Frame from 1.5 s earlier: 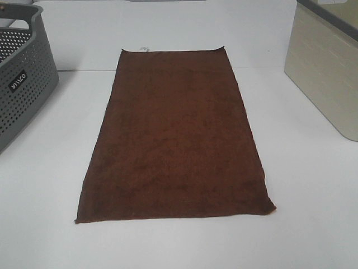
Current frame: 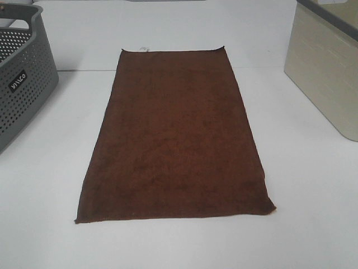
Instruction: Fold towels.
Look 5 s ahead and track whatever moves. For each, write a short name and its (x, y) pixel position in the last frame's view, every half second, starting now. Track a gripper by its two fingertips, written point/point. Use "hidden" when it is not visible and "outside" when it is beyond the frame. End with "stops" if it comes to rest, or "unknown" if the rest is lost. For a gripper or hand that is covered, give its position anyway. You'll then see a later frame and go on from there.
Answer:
left gripper: outside outside outside outside outside outside outside (36, 166)/(0, 184) (56, 177)/(22, 193) (79, 186)/(49, 202) (94, 186)/(70, 199)
right gripper: outside outside outside outside outside outside outside (304, 165)/(349, 176) (287, 168)/(328, 180) (268, 173)/(302, 184) (252, 178)/(282, 188)

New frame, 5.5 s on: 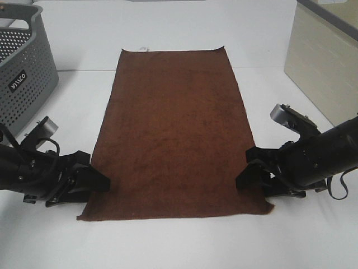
brown towel: (175, 141) (174, 151) (174, 161) (172, 174) (173, 153) (174, 123) (174, 101) (174, 99) (173, 102) stops
left gripper: (109, 185)/(89, 196) (94, 204)/(82, 212) (79, 223)/(74, 228) (65, 246)/(62, 250) (80, 189)/(77, 193) (101, 111)/(99, 114) (115, 63)/(112, 66) (120, 60)/(117, 64) (134, 61)/(109, 72) (139, 59)/(110, 73) (132, 67)/(100, 84)
right gripper: (237, 183)/(263, 191) (249, 201)/(265, 208) (261, 220)/(268, 224) (271, 239)/(274, 243) (258, 182)/(261, 185) (240, 100)/(242, 103) (227, 57)/(230, 60) (225, 60)/(228, 62) (213, 66)/(238, 68) (212, 68)/(243, 71) (217, 75)/(248, 83)

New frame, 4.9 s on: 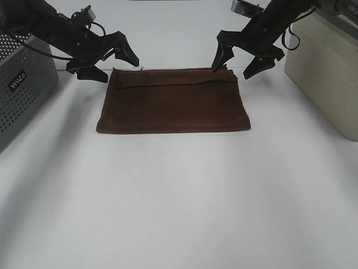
brown towel: (173, 102) (173, 102) (173, 102) (173, 102) (174, 102) (173, 116) (171, 141) (170, 133) (169, 122) (169, 124) (165, 123)
left gripper: (138, 63)/(107, 80) (118, 79)/(80, 95) (117, 94)/(90, 106) (116, 110)/(103, 117) (114, 121)/(111, 124) (103, 134)/(99, 137) (87, 166)/(84, 170) (92, 140)/(89, 143) (103, 108)/(96, 111) (112, 113)/(90, 120) (115, 109)/(85, 120)
right gripper: (214, 69)/(245, 76) (225, 91)/(256, 100) (227, 102)/(249, 108) (229, 112)/(241, 115) (233, 120)/(238, 121) (244, 134)/(247, 136) (255, 159)/(258, 161) (249, 134)/(252, 136) (233, 106)/(243, 109) (224, 110)/(252, 115) (224, 100)/(258, 106)

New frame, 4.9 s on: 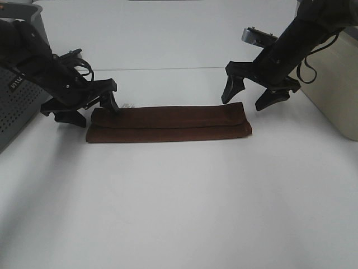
brown towel: (169, 124) (156, 120) (142, 117) (132, 114) (161, 121) (162, 122) (162, 122) (163, 122) stops
left gripper: (117, 112)/(85, 124) (108, 99)/(85, 108) (98, 86)/(85, 92) (95, 76)/(91, 77) (176, 90)/(172, 91) (196, 66)/(162, 80) (151, 48)/(115, 59) (117, 67)/(80, 74) (104, 65)/(65, 68) (77, 17)/(34, 16) outside
right gripper: (224, 102)/(257, 108) (226, 94)/(260, 101) (228, 86)/(263, 93) (230, 77)/(266, 85) (235, 69)/(272, 77) (223, 65)/(258, 78) (182, 73)/(214, 90) (157, 100)/(186, 113) (176, 98)/(208, 109) (209, 80)/(251, 89) (247, 49)/(299, 57)

